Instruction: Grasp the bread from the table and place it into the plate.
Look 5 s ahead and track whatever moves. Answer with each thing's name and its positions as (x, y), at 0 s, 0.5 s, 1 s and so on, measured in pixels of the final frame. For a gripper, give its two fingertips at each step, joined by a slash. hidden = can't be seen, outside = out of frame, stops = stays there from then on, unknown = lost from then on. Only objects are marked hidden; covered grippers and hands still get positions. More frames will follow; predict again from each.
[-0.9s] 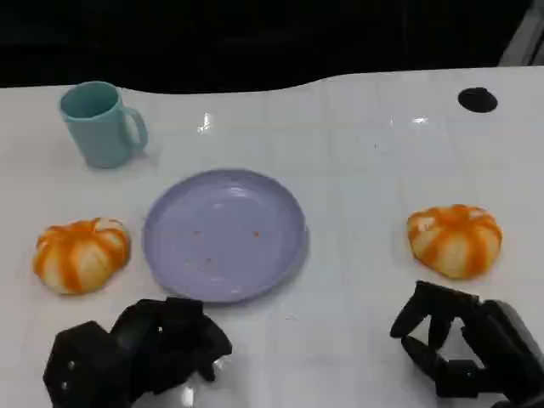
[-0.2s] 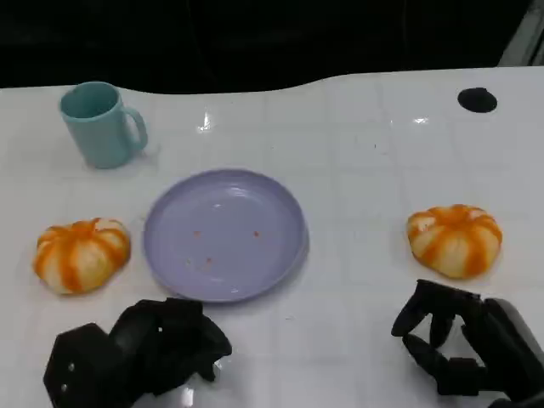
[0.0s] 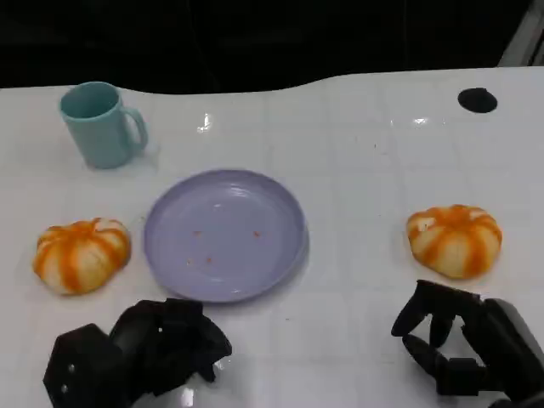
orange striped bread roll: (455, 241) (455, 241) (455, 241) (455, 241) (455, 241) (453, 241) (457, 240) (436, 235) (374, 225) (320, 222) (282, 223)
right gripper: (404, 337)/(394, 334) (408, 325)/(391, 302) (420, 300)/(403, 230) (434, 280)/(418, 195) (439, 278)/(423, 190) (438, 277)/(420, 208) (438, 272)/(423, 229) (418, 268)/(404, 235) (362, 259)/(351, 236) (312, 255)/(298, 232) (276, 255)/(252, 224)

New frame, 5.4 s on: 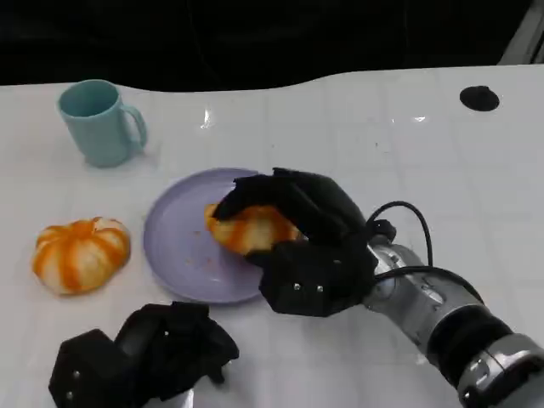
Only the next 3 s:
orange striped bread roll: (251, 224) (244, 231) (238, 239) (231, 247) stops
right gripper: (246, 256)/(215, 217) (289, 272)/(260, 233) (331, 288)/(305, 249) (373, 304)/(349, 265) (389, 319)/(368, 296) (404, 334)/(386, 326) (413, 343)/(397, 344)

